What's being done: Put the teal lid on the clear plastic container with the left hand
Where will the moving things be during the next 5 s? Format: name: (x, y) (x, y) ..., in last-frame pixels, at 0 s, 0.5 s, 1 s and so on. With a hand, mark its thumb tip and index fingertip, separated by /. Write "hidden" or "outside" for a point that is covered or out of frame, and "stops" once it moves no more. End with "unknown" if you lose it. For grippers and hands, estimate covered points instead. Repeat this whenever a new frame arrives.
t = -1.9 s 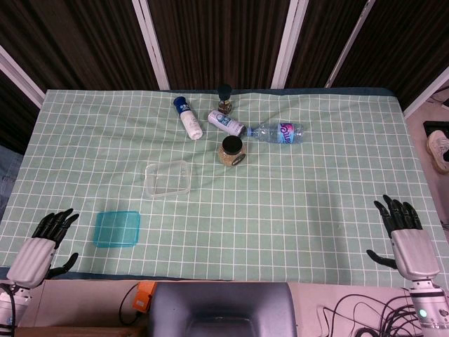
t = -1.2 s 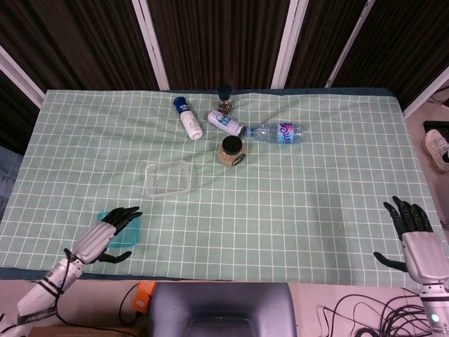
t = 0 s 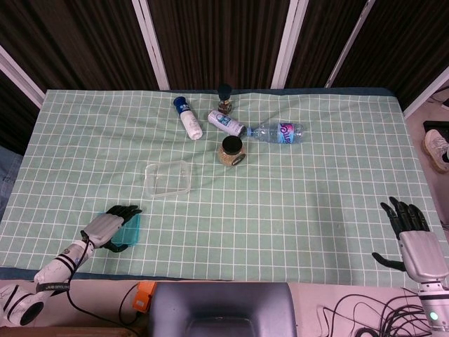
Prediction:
teal plastic lid: (116, 229) (116, 229) (116, 228) (113, 229) (112, 229) (111, 224) (125, 208) (150, 186) (164, 174) stops
left robot hand: (128, 246)/(142, 211) (126, 247)/(141, 213) (128, 246)/(140, 211) (125, 245)/(137, 209) (123, 246)/(135, 211) (122, 241)/(133, 205) (136, 226)/(148, 188) (161, 203)/(172, 166) (175, 190)/(185, 156) (177, 189)/(185, 156) (176, 192)/(184, 160)
right robot hand: (373, 253)/(381, 203) (373, 254)/(380, 204) (371, 254)/(379, 204) (370, 254)/(378, 204) (371, 255)/(379, 204) (370, 256)/(377, 205) (370, 256)/(376, 206) (375, 254)/(384, 203) (379, 251)/(389, 200) stops

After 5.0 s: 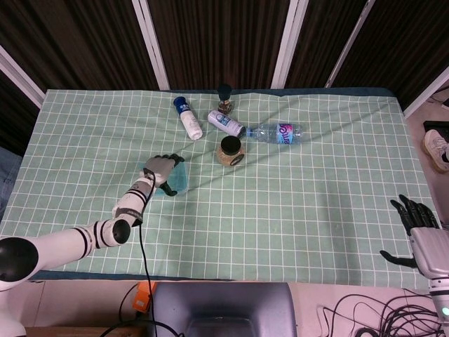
robot's left hand: (174, 183) (175, 184) (176, 183) (177, 185) (178, 186) (180, 186) (177, 186) (176, 188) (180, 173) (177, 171) (176, 176)

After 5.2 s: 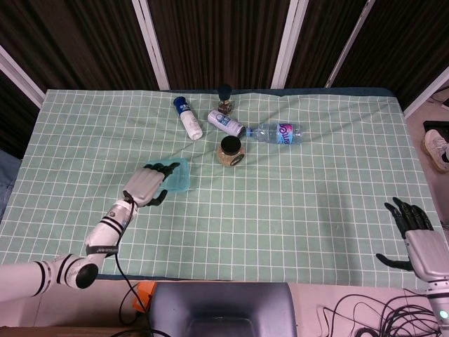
left robot hand: (166, 190)/(180, 164) (161, 186)/(174, 162) (160, 185)/(173, 163) (160, 187)/(173, 164) (162, 186)/(175, 164) (159, 190)/(173, 166) (154, 199)/(169, 176) (154, 200)/(169, 177) stops

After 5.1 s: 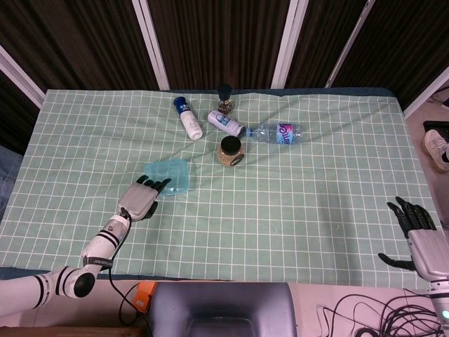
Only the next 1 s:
left robot hand: (156, 201)/(171, 179) (140, 209)/(153, 181) (100, 238)/(104, 204)
right robot hand: (379, 253)/(387, 203) (377, 256)/(384, 205) (372, 260)/(376, 209)

